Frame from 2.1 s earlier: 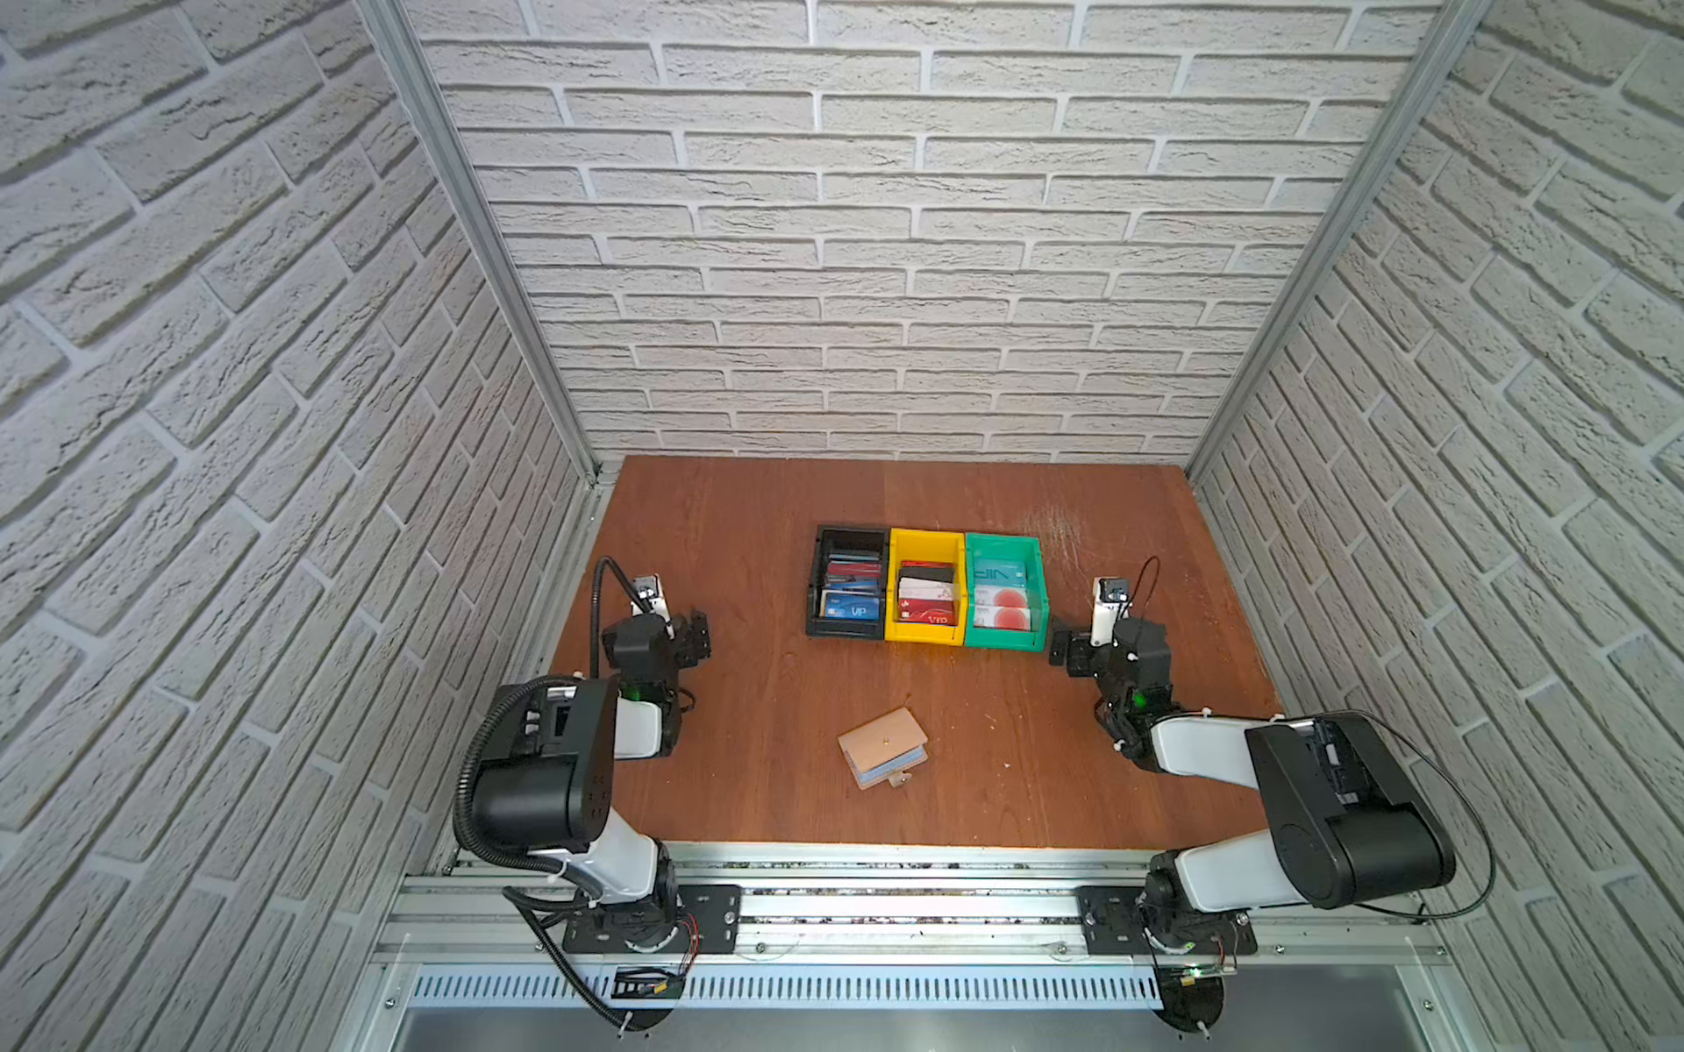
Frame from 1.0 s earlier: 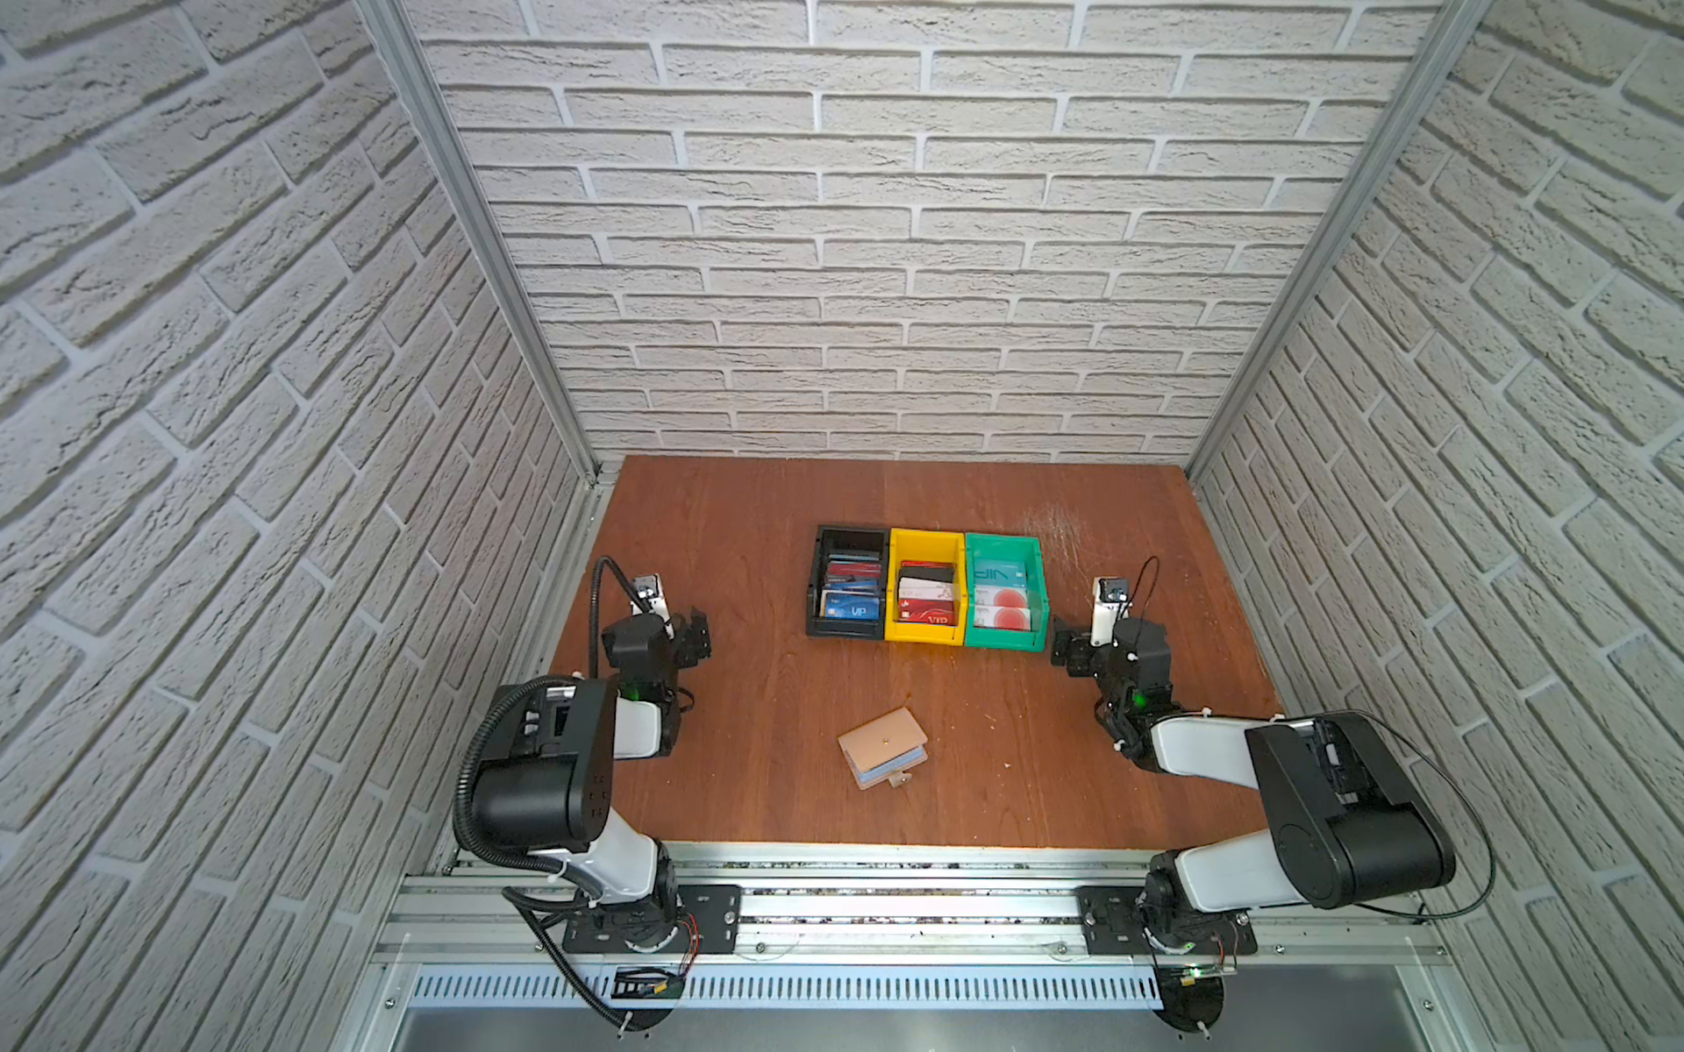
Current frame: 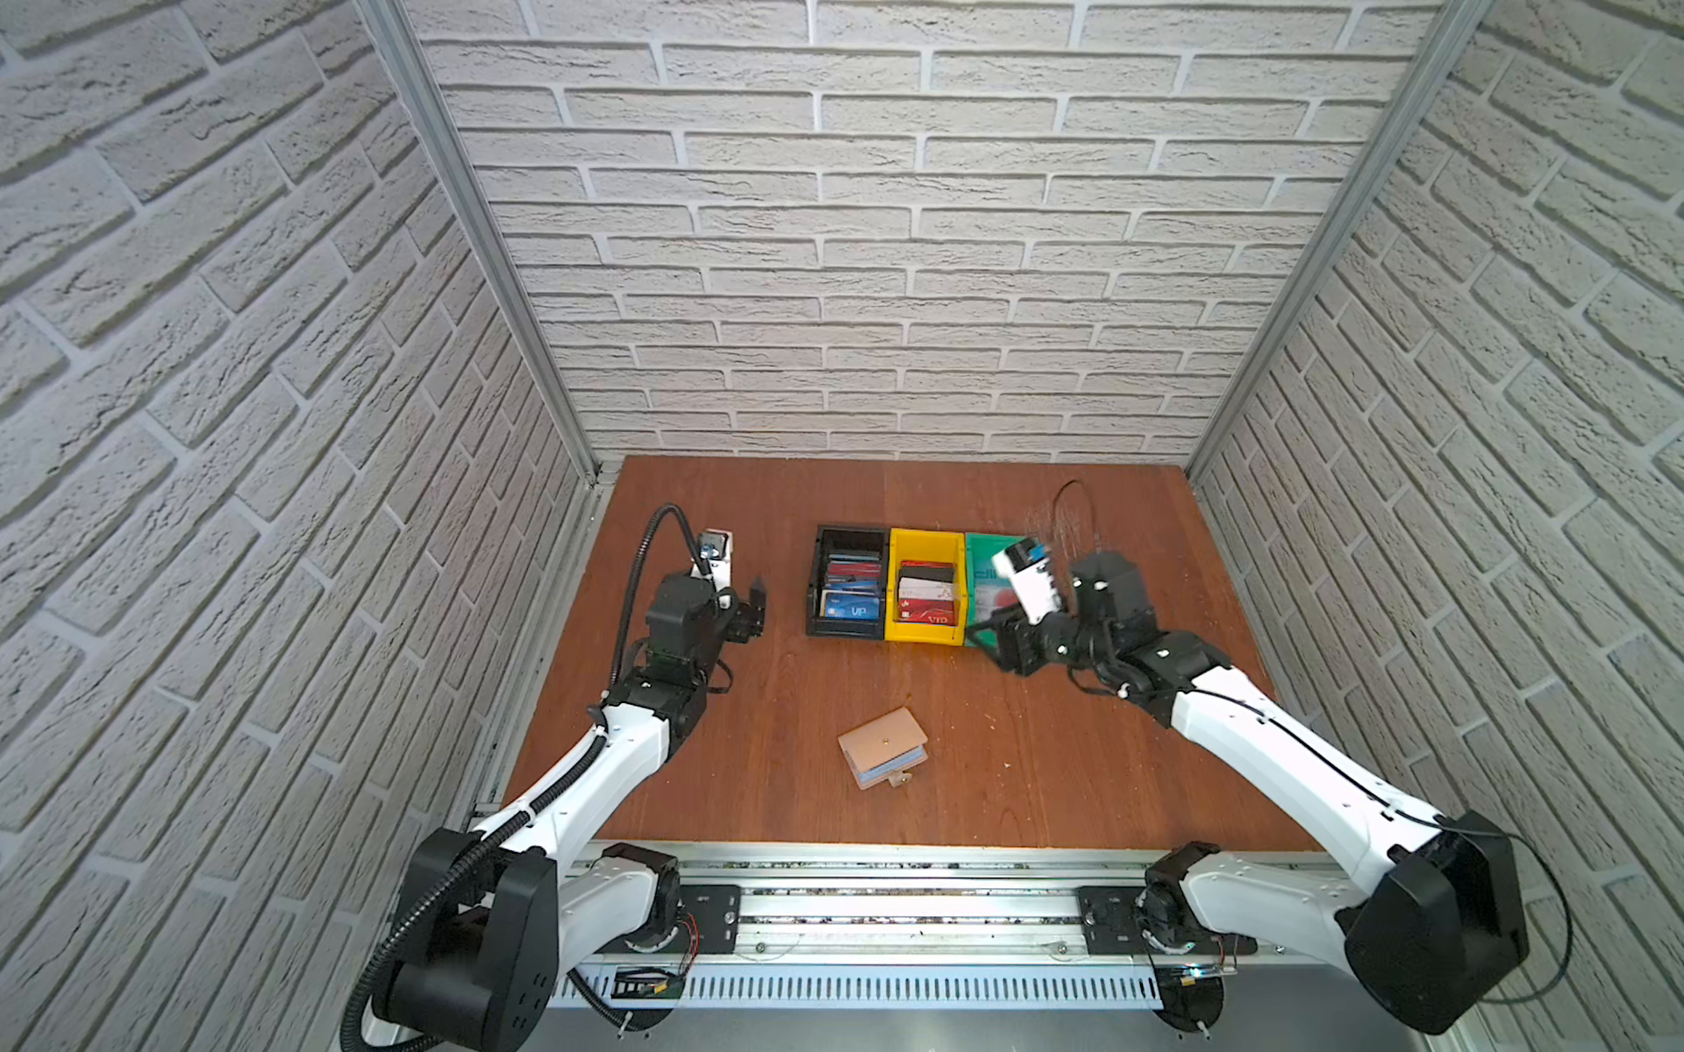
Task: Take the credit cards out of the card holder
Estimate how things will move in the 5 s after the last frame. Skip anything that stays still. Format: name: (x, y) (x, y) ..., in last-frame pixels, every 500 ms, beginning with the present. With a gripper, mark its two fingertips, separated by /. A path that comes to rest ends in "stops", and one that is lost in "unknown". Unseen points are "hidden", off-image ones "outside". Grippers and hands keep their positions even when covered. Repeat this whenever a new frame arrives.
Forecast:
tan card holder: (884, 747) (884, 747) (873, 748) (855, 750) (845, 750) (840, 750) (827, 748) (816, 744) stops
blue credit card: hidden hidden (874, 755) (858, 748) (844, 746) (838, 749) stops
left gripper: (763, 584)/(755, 584) (803, 639)/(795, 636) (801, 648)/(793, 645) (795, 646)/(787, 644) (783, 651)/(771, 644) (769, 663)/(749, 649) (756, 664)/(734, 645) (763, 674)/(745, 661) (772, 681)/(758, 671) (787, 704)/(775, 693) (789, 720)/(781, 710)
right gripper: (968, 631)/(981, 623) (918, 747)/(929, 755) (889, 746)/(900, 751) (842, 721)/(853, 726) (812, 720)/(823, 724) (798, 736)/(808, 739) (783, 748)/(793, 751) stops

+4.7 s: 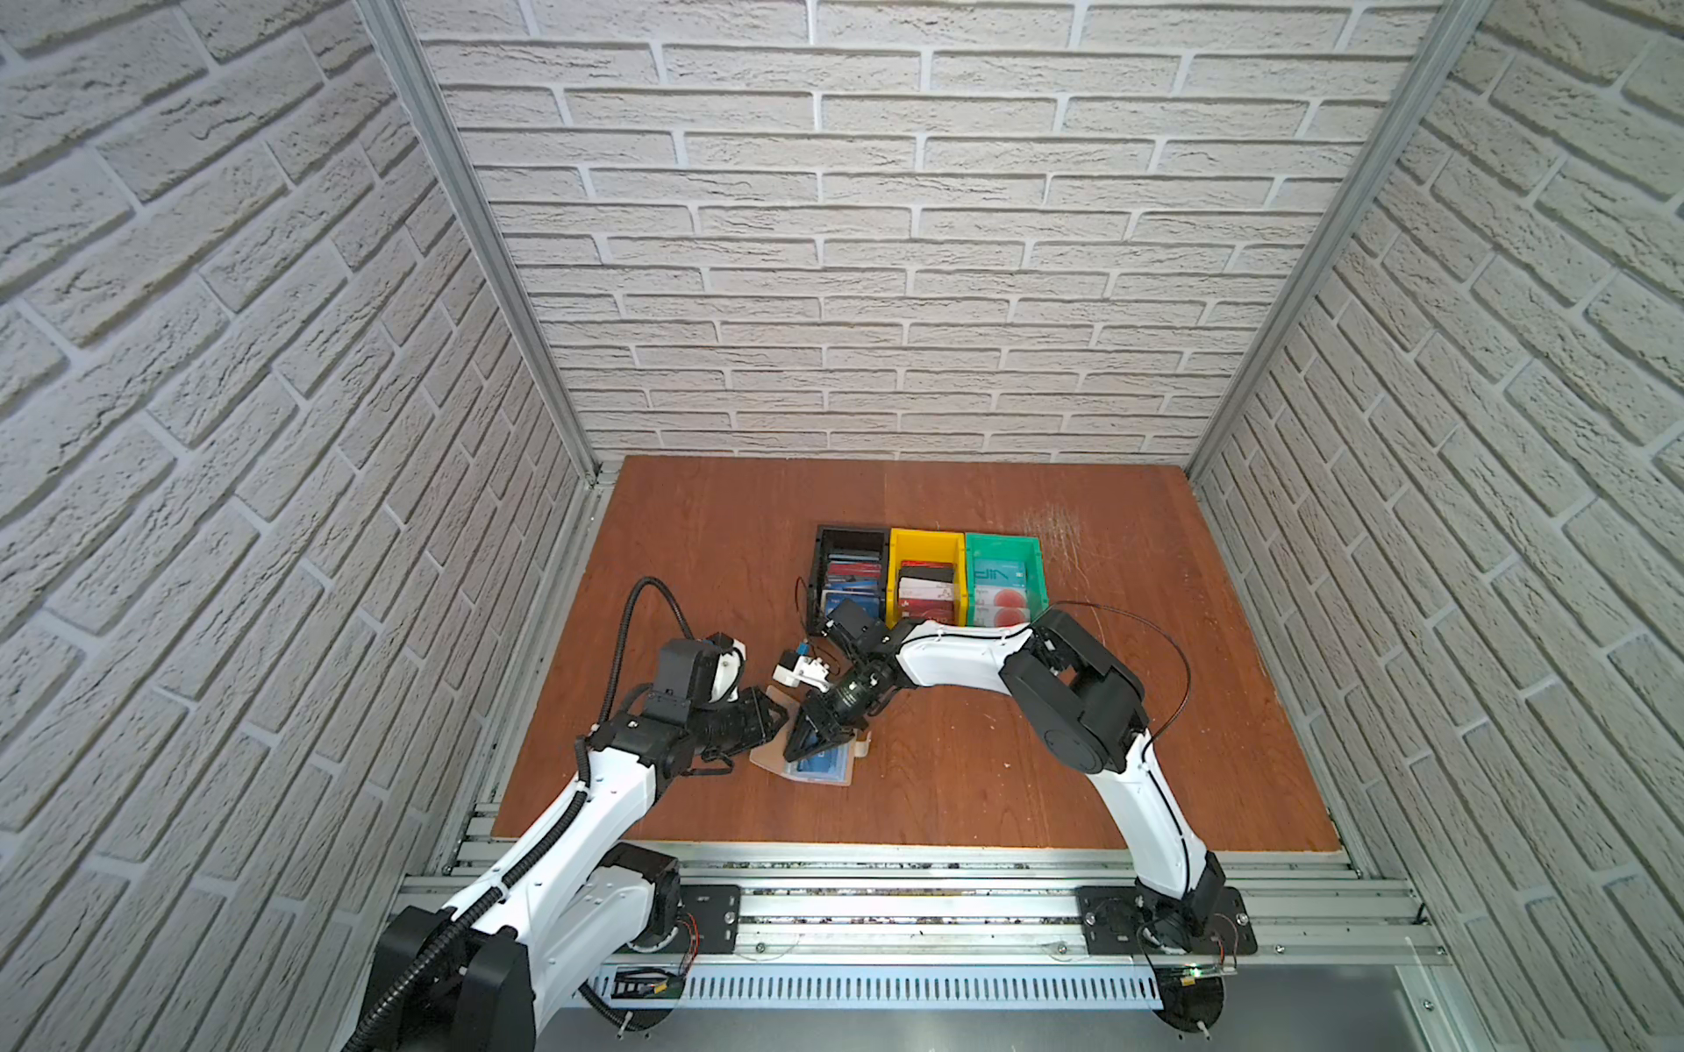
tan card holder: (808, 747) (812, 743) (816, 739) (817, 736) (818, 734) (820, 727) (826, 719) stops
blue credit card: (821, 752) (828, 749) (834, 746) (834, 740) (834, 735) (832, 721) (835, 709) stops
right gripper: (784, 757)/(792, 760) (799, 752)/(807, 754) (815, 748)/(822, 751) (835, 754)/(843, 756) (855, 759)/(863, 762) (860, 737)/(867, 739) (857, 718)/(865, 721) (854, 703)/(863, 706) stops

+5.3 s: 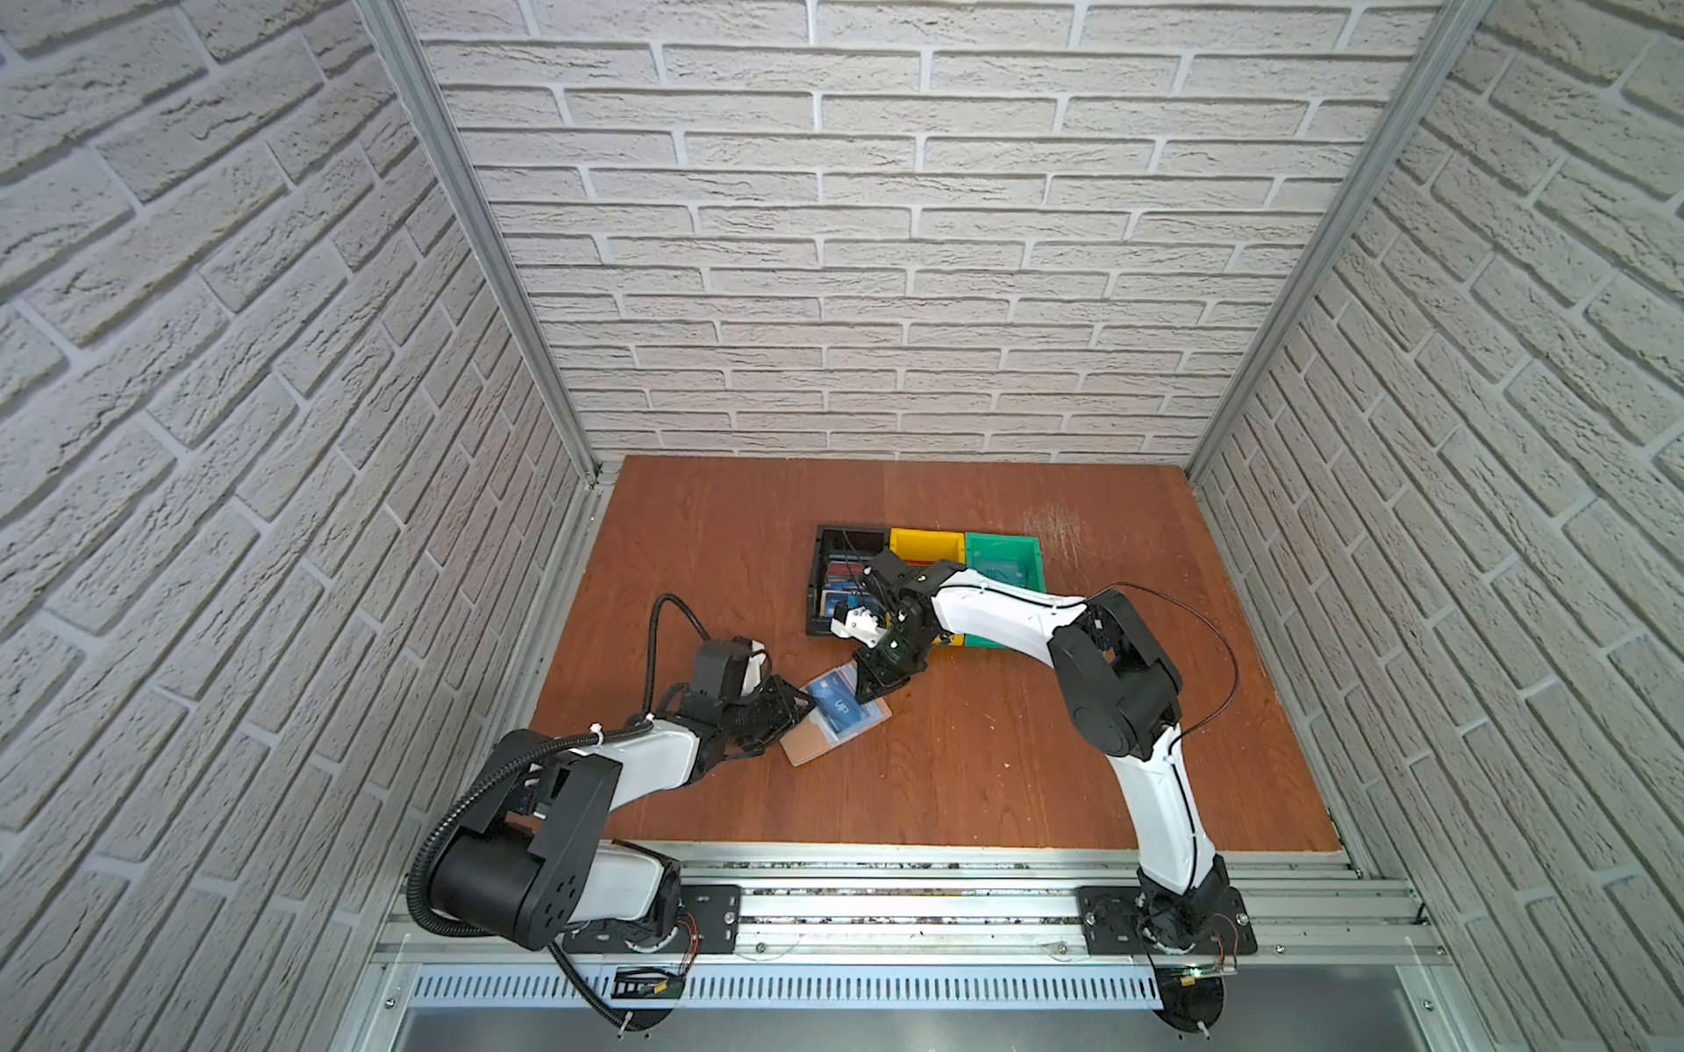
blue credit card: (839, 702) (839, 702) (839, 702) (839, 702) (839, 702) (837, 702) (816, 711) (795, 706) (796, 689) (792, 676) (806, 662)
left gripper: (816, 705)/(808, 694) (819, 702)/(812, 694) (821, 702)/(816, 694) (818, 707)/(811, 699) (821, 705)/(816, 697) (821, 705)/(818, 699) (800, 711)/(797, 706) (783, 706)/(780, 701) (785, 689)/(782, 684) (781, 676)/(778, 670) (793, 662)/(790, 657)
right gripper: (855, 700)/(863, 702) (855, 702)/(863, 702) (855, 702)/(863, 702) (855, 702)/(863, 702) (855, 702)/(863, 702) (855, 702)/(863, 702) (855, 702)/(863, 704) (850, 701)/(858, 704) (841, 686)/(849, 692) (835, 683)/(843, 692) (828, 666)/(837, 677)

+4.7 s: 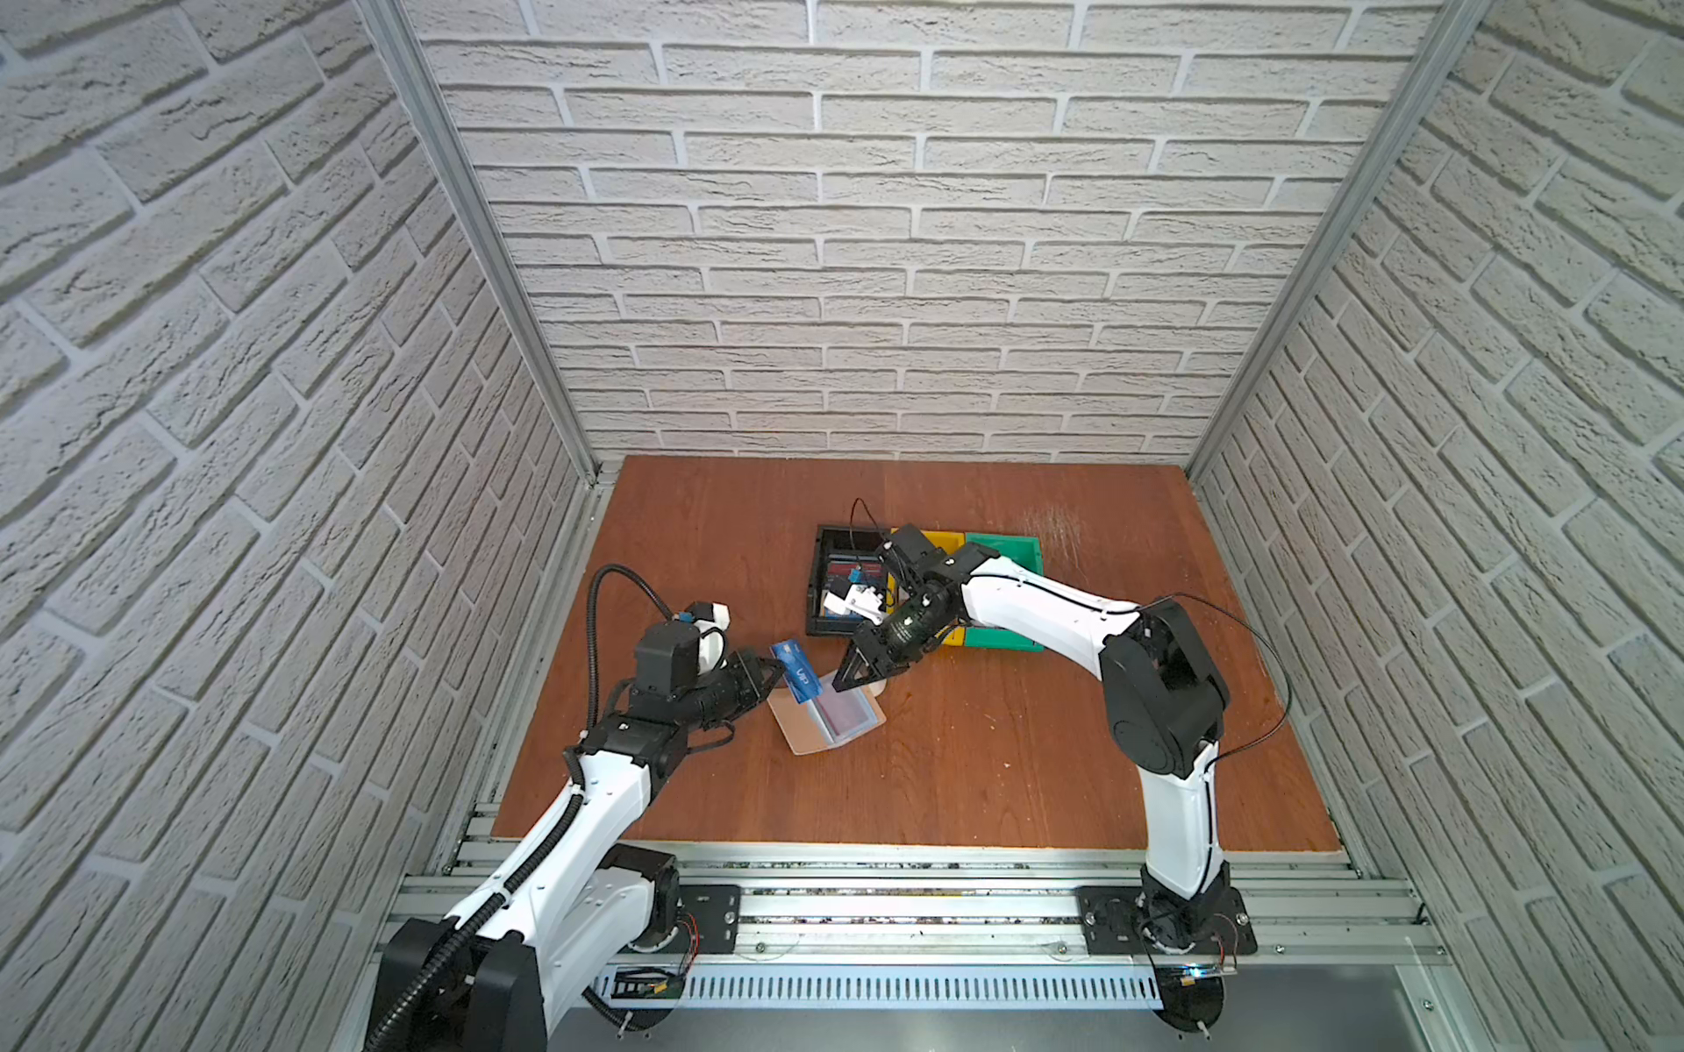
blue credit card: (797, 671) (810, 658) (816, 648) (817, 641) (818, 639) (831, 615) (847, 581) (857, 568) (854, 582) (848, 597) (847, 601)
left gripper: (784, 671)/(782, 665) (797, 658)/(794, 653) (803, 648)/(800, 643) (804, 641)/(802, 636) (801, 647)/(795, 638) (800, 657)/(791, 647) (800, 668)/(790, 658) (806, 675)/(795, 663) stops
right gripper: (832, 681)/(839, 692) (826, 658)/(836, 670) (826, 641)/(837, 655) (822, 635)/(831, 646) (820, 636)/(826, 642) (835, 611)/(840, 616) (854, 576)/(859, 582) (864, 563)/(870, 568) (862, 578)/(868, 582) (854, 596)/(862, 599) (851, 601)/(862, 605)

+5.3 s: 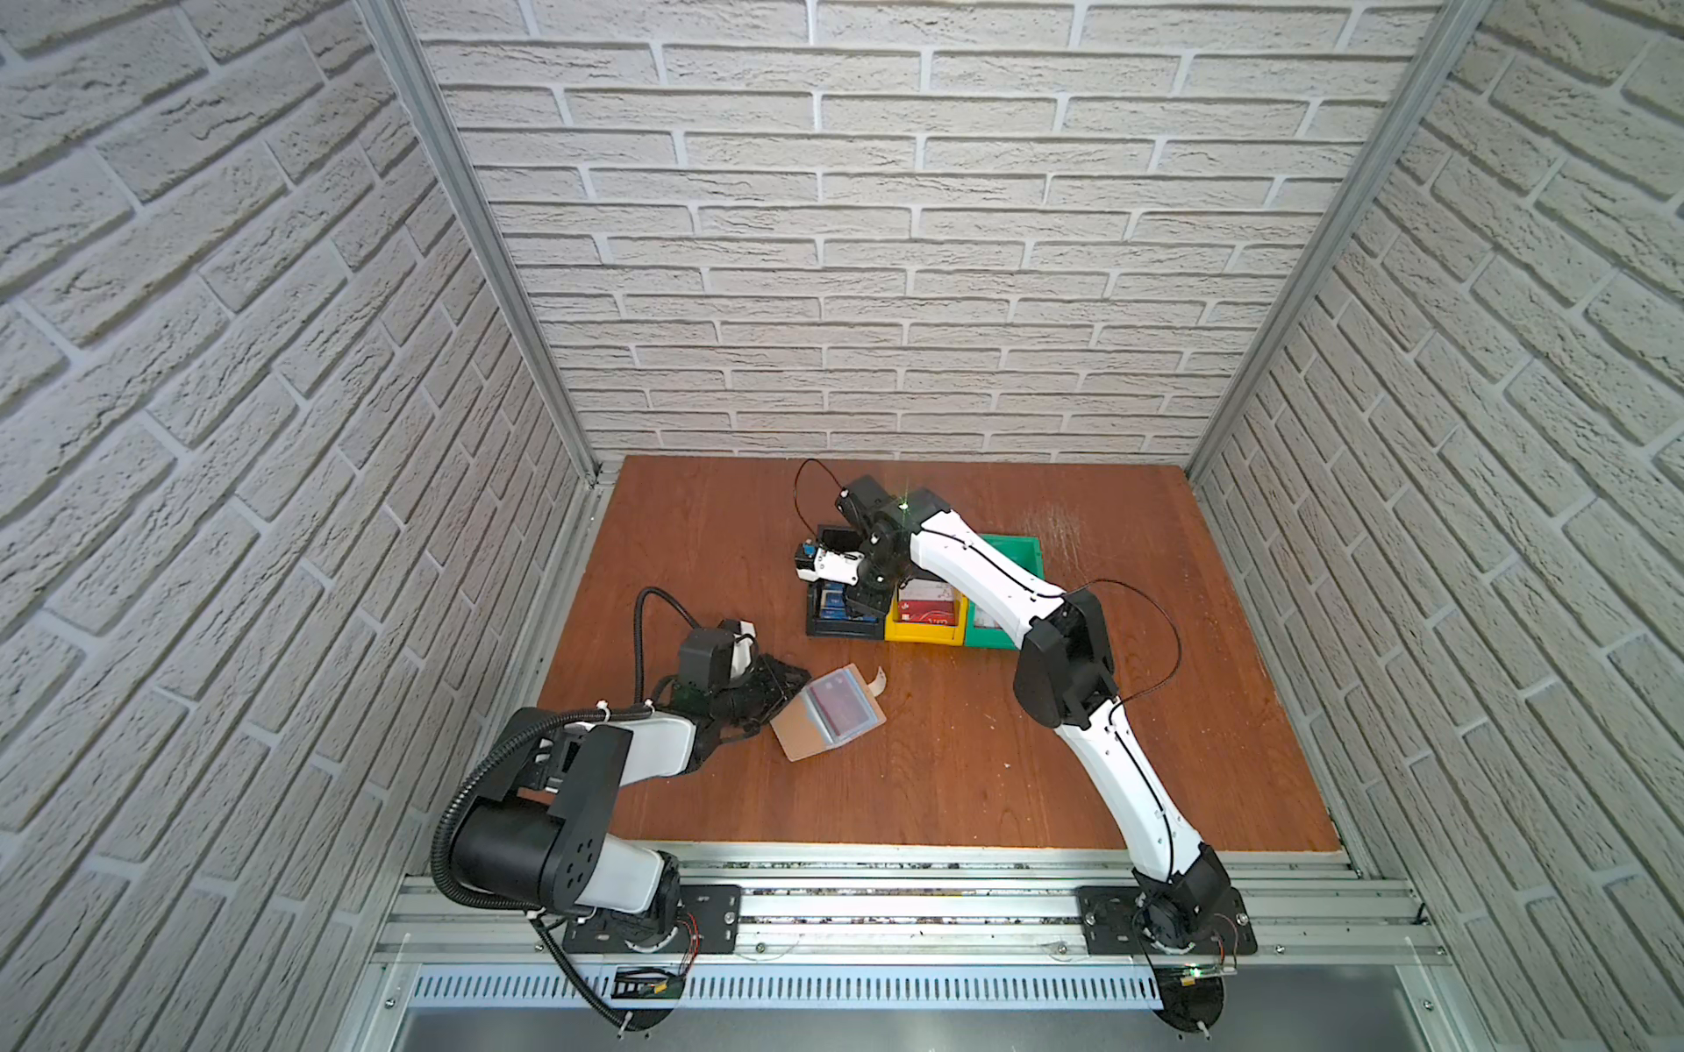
left gripper: (811, 679)/(800, 668) (807, 684)/(797, 673) (802, 685)/(792, 677) (797, 700)/(787, 689) (795, 705)/(784, 694) (797, 709)/(789, 699) (797, 710)/(789, 700) (797, 710)/(789, 700) (797, 710)/(789, 700) (797, 710)/(789, 700) (784, 687)/(773, 677)
right gripper: (850, 602)/(863, 608) (843, 590)/(858, 596) (850, 612)/(863, 620) (848, 679)/(858, 686) (852, 681)/(863, 686) (852, 688)/(863, 693) (857, 696)/(868, 701) (858, 686)/(868, 693) (855, 693)/(866, 701) stops

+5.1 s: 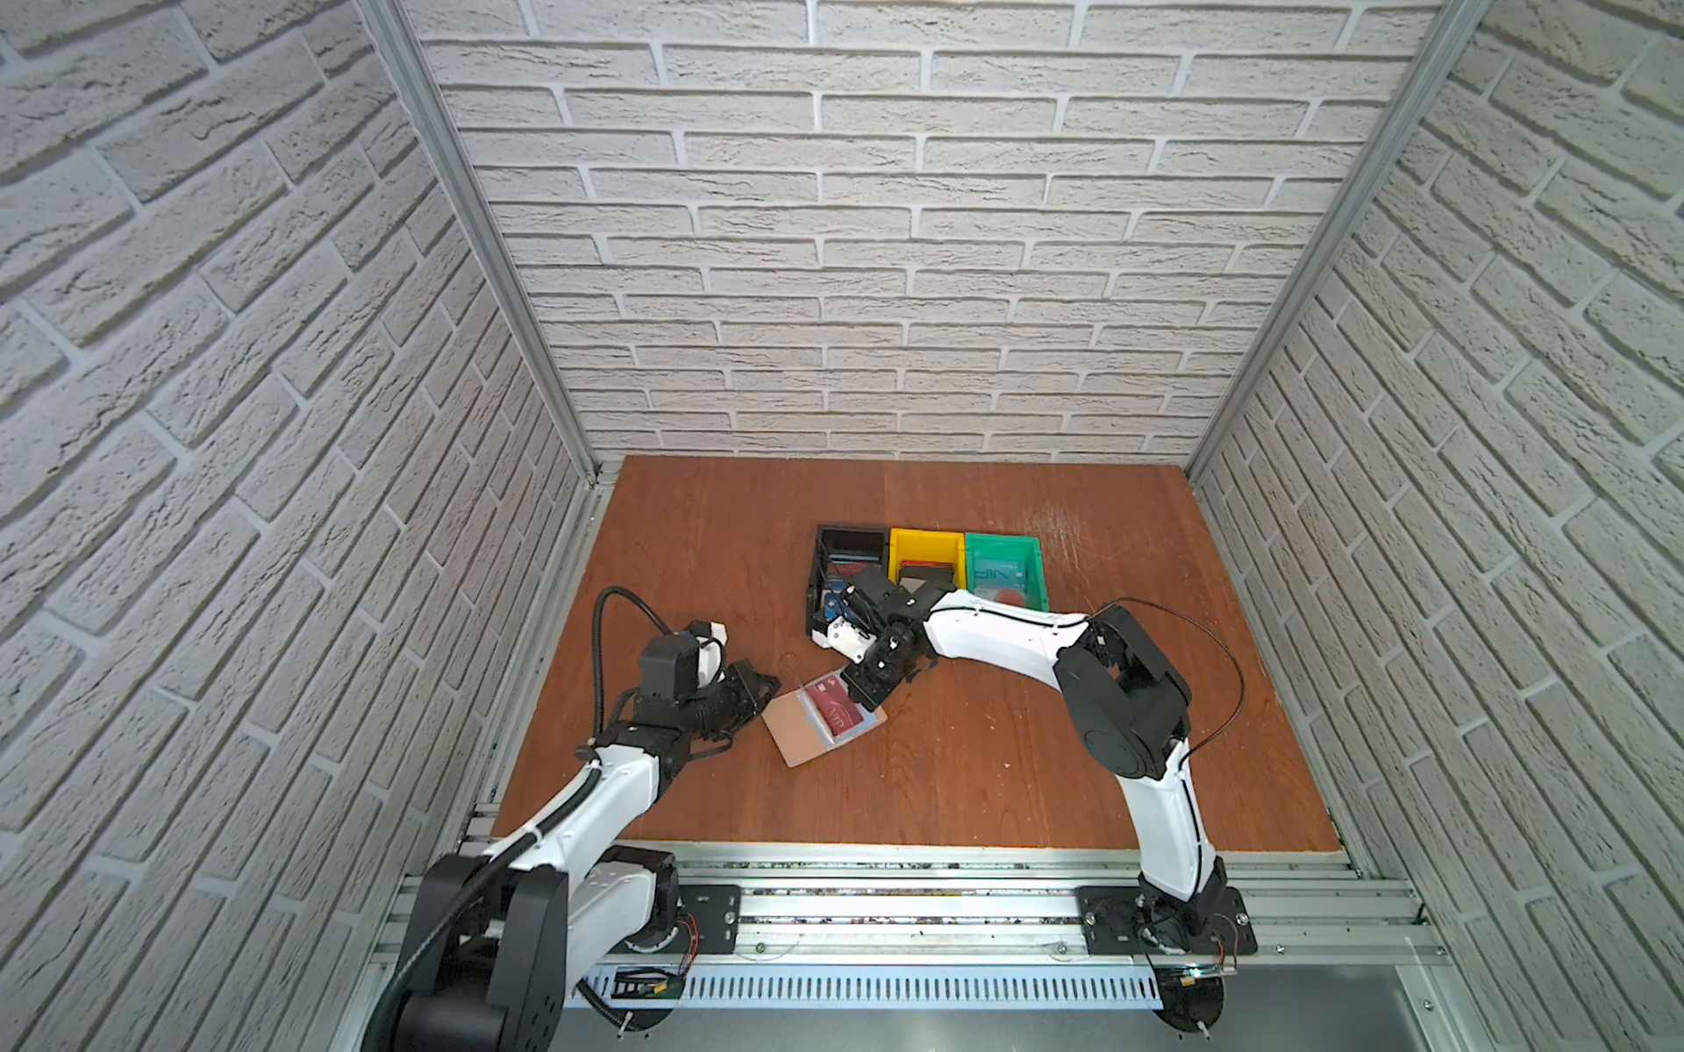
red credit card: (837, 705) (829, 710) (829, 710) (829, 710) (829, 710) (829, 710) (812, 714) (799, 711) (789, 706) (795, 689) (805, 679)
left gripper: (782, 684)/(771, 673) (776, 686)/(766, 679) (794, 706)/(784, 695) (805, 707)/(796, 697) (806, 705)/(799, 696) (807, 701)/(804, 695) (795, 706)/(793, 701) (785, 702)/(782, 697) (775, 696)/(773, 690) (779, 679)/(776, 673) (789, 665)/(787, 660)
right gripper: (850, 700)/(866, 707) (845, 705)/(860, 715) (845, 705)/(860, 715) (845, 705)/(860, 715) (845, 705)/(860, 715) (845, 705)/(860, 715) (843, 705)/(860, 715) (827, 700)/(843, 710) (809, 693)/(820, 704) (813, 668)/(821, 681) (803, 665)/(811, 679)

